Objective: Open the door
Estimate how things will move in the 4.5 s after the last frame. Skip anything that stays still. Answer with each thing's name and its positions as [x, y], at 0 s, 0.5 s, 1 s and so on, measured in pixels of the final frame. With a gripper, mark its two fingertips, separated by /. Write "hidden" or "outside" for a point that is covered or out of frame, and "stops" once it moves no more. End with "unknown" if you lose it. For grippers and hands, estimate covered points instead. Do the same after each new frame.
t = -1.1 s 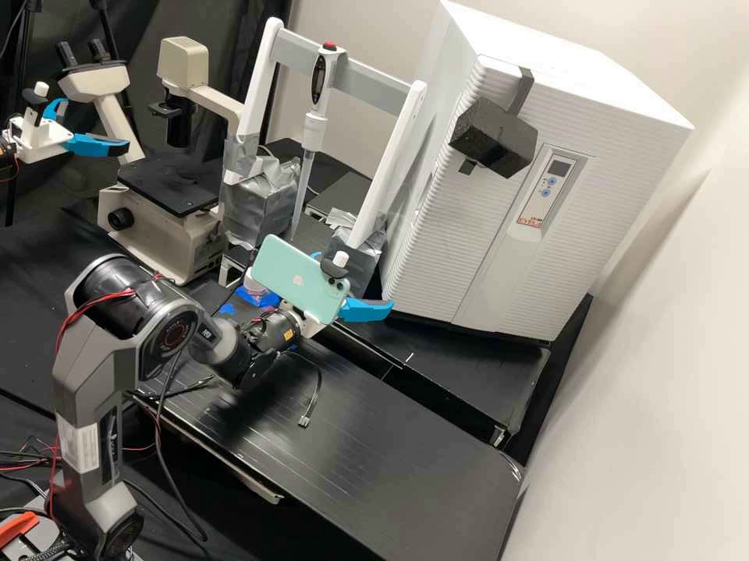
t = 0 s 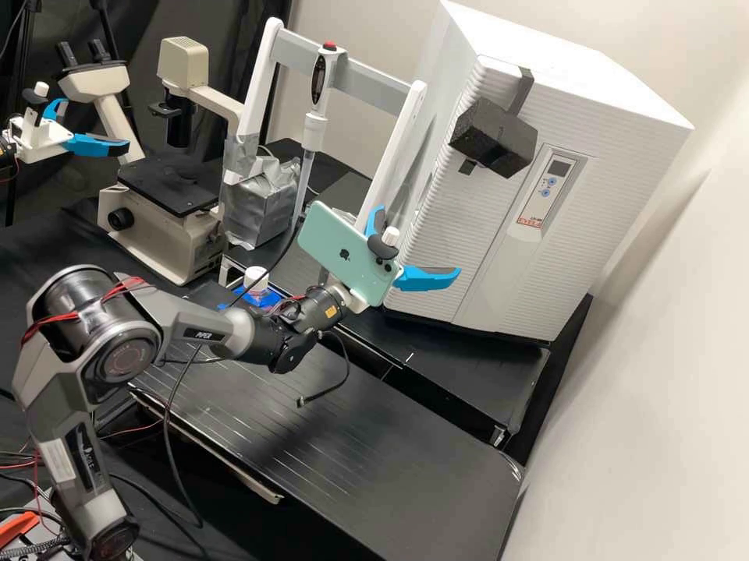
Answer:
white incubator door: [528, 203] [528, 203] [528, 203] [528, 203] [528, 203] [528, 203] [530, 206] [540, 218] [551, 232] [556, 237]
right gripper: [460, 271]/[385, 208] [470, 258]/[402, 199] [481, 244]/[419, 191] [483, 231]/[429, 186] [472, 221]/[430, 188] [463, 214]/[430, 189] [462, 217]/[433, 196] [472, 245]/[451, 226] [464, 275]/[446, 253] [411, 277]/[383, 247]

